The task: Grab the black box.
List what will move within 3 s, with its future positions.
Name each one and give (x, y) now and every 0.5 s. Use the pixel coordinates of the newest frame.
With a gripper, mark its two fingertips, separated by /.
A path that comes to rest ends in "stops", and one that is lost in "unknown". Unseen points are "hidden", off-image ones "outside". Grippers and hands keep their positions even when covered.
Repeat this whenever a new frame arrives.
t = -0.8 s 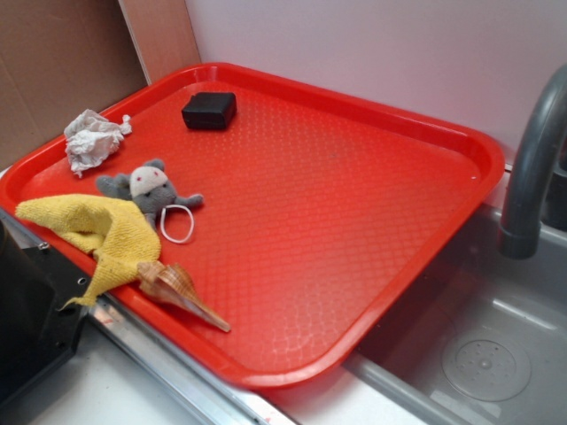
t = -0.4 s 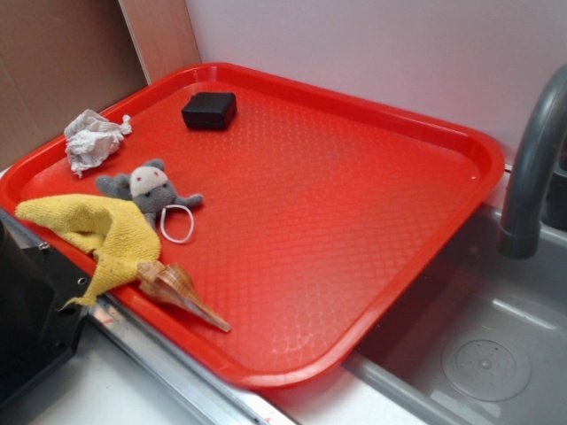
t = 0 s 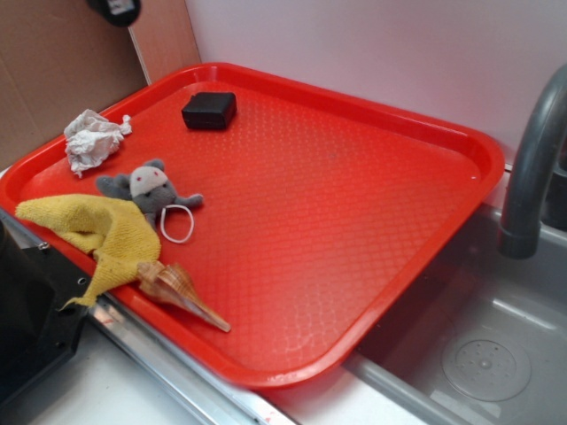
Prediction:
black box: (209, 111) (209, 111) (217, 102) (206, 112) (202, 120) (203, 125) (203, 129)
robot's right gripper: outside/(131, 19) (149, 10)/(156, 44) (202, 74)/(207, 102) (241, 109)/(238, 143) (211, 75)/(208, 111) (199, 83)/(188, 123) (229, 120)/(219, 155)

